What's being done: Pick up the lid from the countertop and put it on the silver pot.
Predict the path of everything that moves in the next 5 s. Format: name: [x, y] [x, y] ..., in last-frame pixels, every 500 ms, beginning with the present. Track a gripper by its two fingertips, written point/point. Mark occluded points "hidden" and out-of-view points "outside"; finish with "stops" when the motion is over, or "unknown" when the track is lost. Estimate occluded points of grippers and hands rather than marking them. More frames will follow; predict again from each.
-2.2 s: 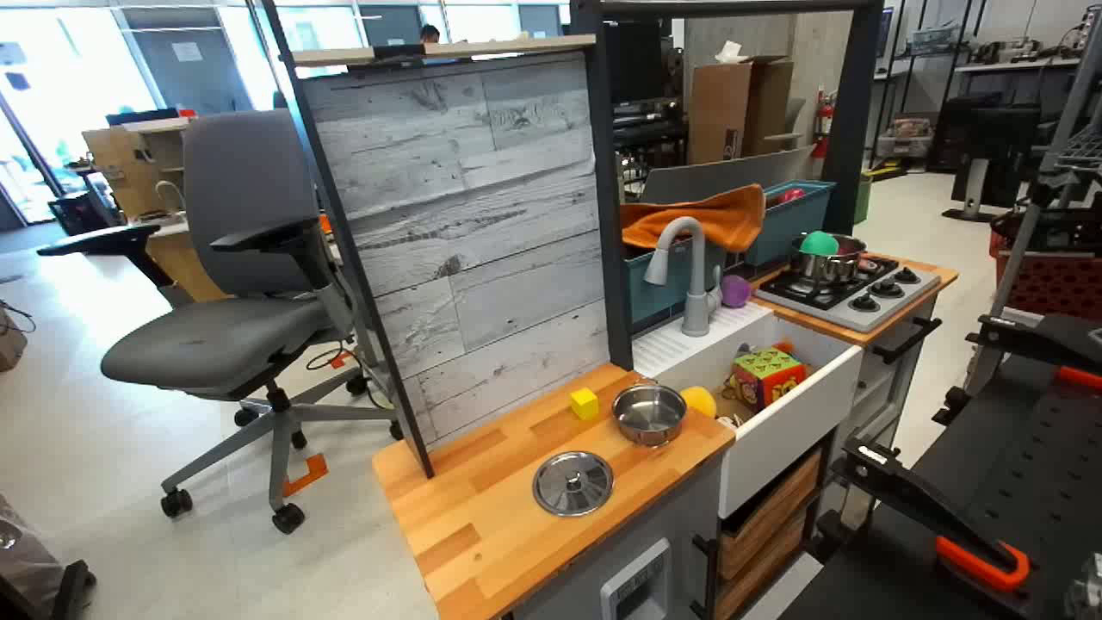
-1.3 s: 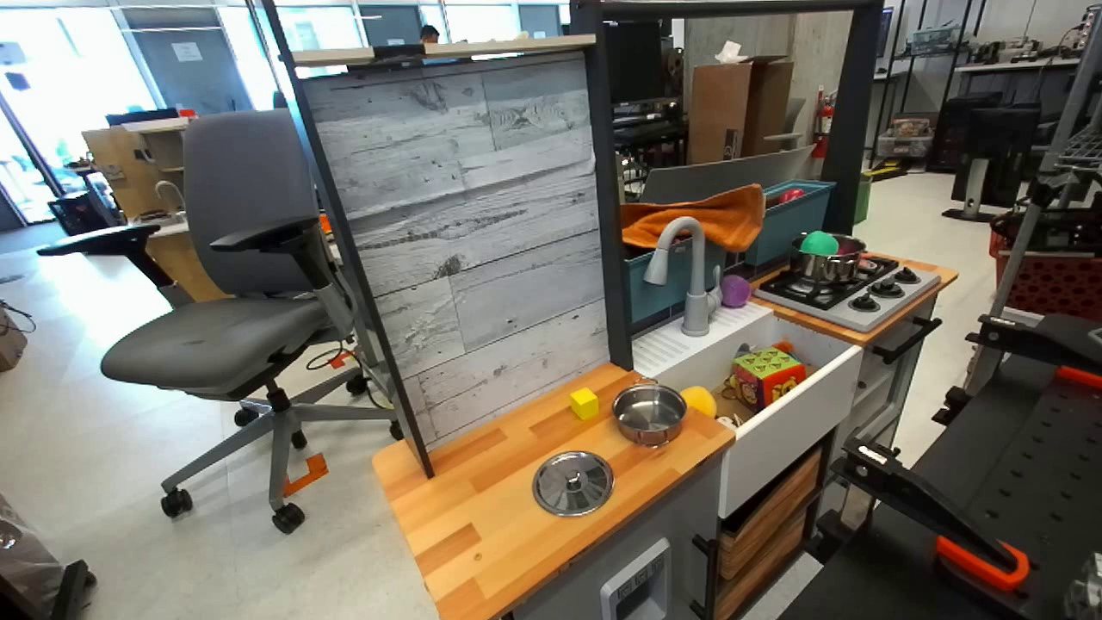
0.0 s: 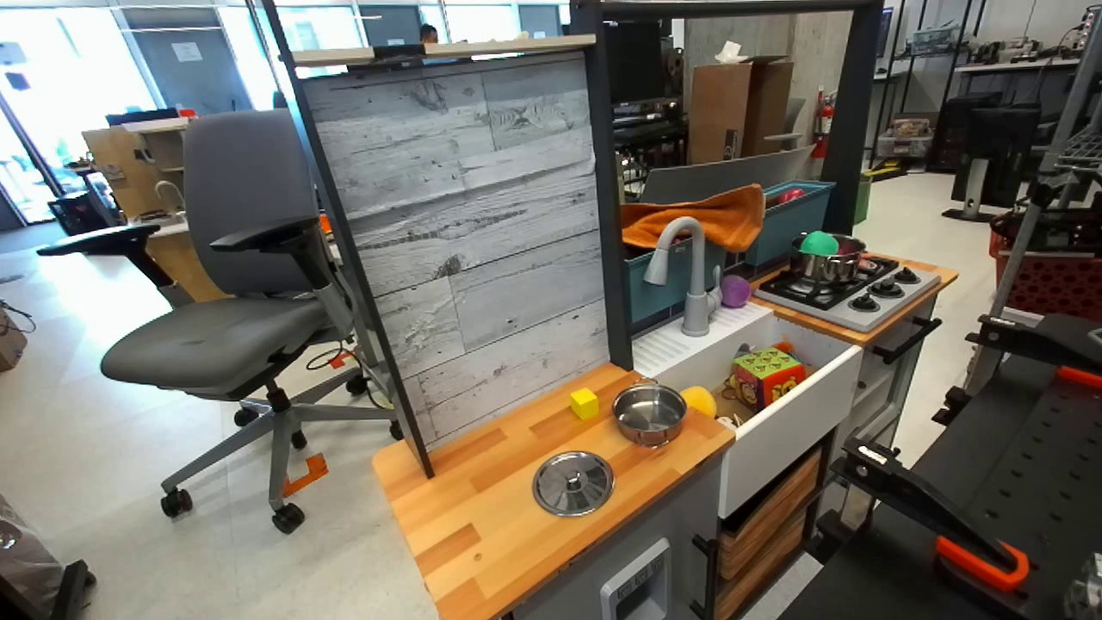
gripper: outside outside [903, 85]/[860, 139] [727, 191]/[679, 245] [627, 316]/[587, 366] [637, 400]/[611, 456] [632, 444]/[611, 505] [598, 434]/[576, 494] [586, 422]/[563, 478] [590, 425]/[567, 481] [589, 432]/[565, 486]

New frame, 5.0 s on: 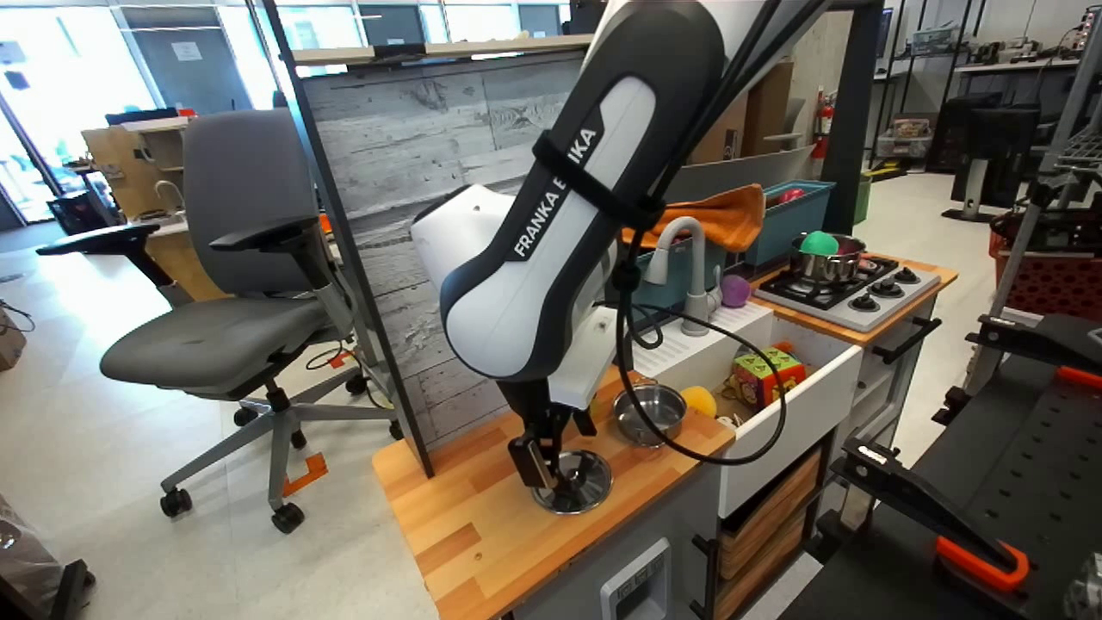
round silver lid: [570, 482] [569, 467] [569, 452] [569, 438] [578, 422] [609, 402] [639, 382] [661, 370] [661, 380] [653, 393] [649, 399]
gripper: [589, 432]/[565, 486] [576, 445]/[566, 469] [572, 447]/[566, 461] [565, 429]/[558, 442] [576, 406]/[569, 418] [599, 377]/[592, 388] [637, 355]/[630, 365] [663, 358]/[656, 368] [662, 368]/[656, 378] [652, 383]/[645, 394] [647, 387]/[641, 398]

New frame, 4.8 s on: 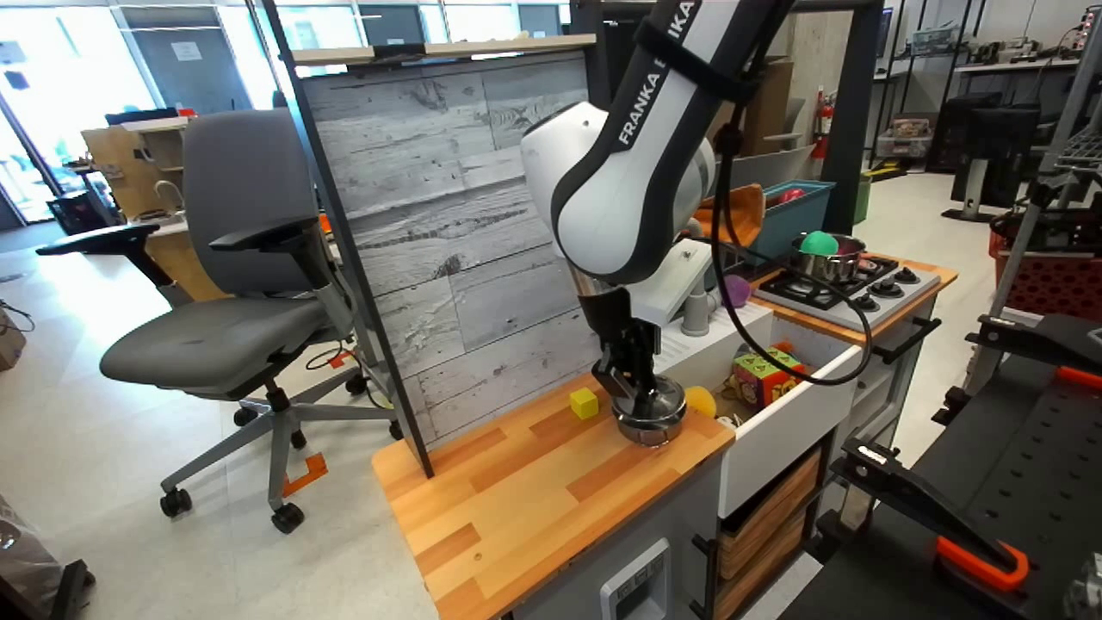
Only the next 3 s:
round silver lid: [649, 398] [649, 401] [648, 403] [642, 406] [636, 411] stops
gripper: [649, 386]/[642, 398] [649, 388]/[643, 399] [649, 391]/[643, 402] [647, 392]/[639, 405] [651, 376]/[630, 413] stops

